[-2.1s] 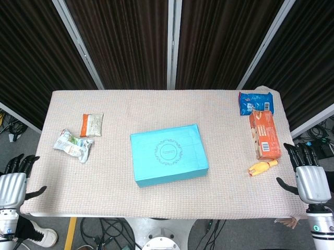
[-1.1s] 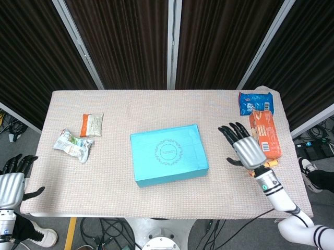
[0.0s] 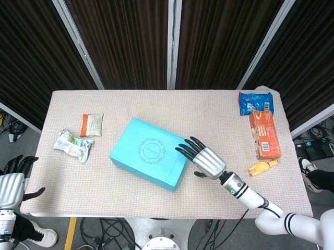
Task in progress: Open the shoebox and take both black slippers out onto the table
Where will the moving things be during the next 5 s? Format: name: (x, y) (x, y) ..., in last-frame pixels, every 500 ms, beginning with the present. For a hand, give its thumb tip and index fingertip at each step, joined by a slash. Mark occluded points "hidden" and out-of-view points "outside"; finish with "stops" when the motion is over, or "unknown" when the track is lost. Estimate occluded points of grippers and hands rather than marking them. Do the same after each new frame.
turquoise shoebox: (151, 154) (151, 154) (146, 153) (150, 149) (164, 136) (168, 129) (166, 133) stops
black slipper: hidden hidden hidden (153, 161) (165, 159) (166, 159) (166, 159) (166, 159) (165, 157) (164, 154) (182, 138)
black slipper: hidden hidden hidden (150, 151) (160, 148) stops
left robot hand: (45, 188)/(39, 158) (43, 189)/(37, 159) (44, 190)/(37, 159) (43, 189)/(37, 159) (43, 187)/(36, 156) (44, 179)/(38, 148) (63, 161)/(62, 130) (65, 161)/(63, 130) (62, 167)/(58, 136) (61, 170)/(56, 138) (62, 165)/(57, 133)
right robot hand: (194, 172)/(175, 148) (188, 161)/(172, 141) (185, 158)/(173, 145) (193, 150)/(184, 133) (198, 130)/(207, 125) (206, 117)/(224, 99) (214, 138)/(219, 107) (191, 156)/(183, 127) (171, 158)/(159, 135) (164, 153)/(152, 136) (179, 141)/(169, 123)

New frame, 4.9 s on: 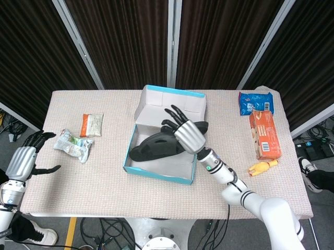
black slipper: (176, 139) (221, 138) (233, 142) (235, 144) stops
black slipper: (161, 147) (161, 147) (161, 147) (161, 147) (161, 147) (161, 147) (161, 148) (162, 148) (162, 144) (143, 132) (95, 121)
left robot hand: (61, 166)/(56, 134) (69, 159)/(67, 127) (98, 152)/(102, 119) (127, 151)/(138, 120) (144, 155)/(159, 127) (145, 155)/(159, 132) (146, 156)/(155, 136) (149, 157)/(157, 139) (151, 156)/(156, 139) (131, 148)/(134, 128) (86, 141)/(86, 122)
right robot hand: (172, 142)/(161, 124) (227, 139)/(221, 120) (241, 139)/(234, 113) (245, 133)/(241, 99) (250, 128)/(249, 91) (251, 130)/(250, 93) (251, 130)/(250, 94) (252, 131)/(251, 94) (252, 131)/(252, 94) (252, 131)/(252, 94) (253, 137)/(255, 100)

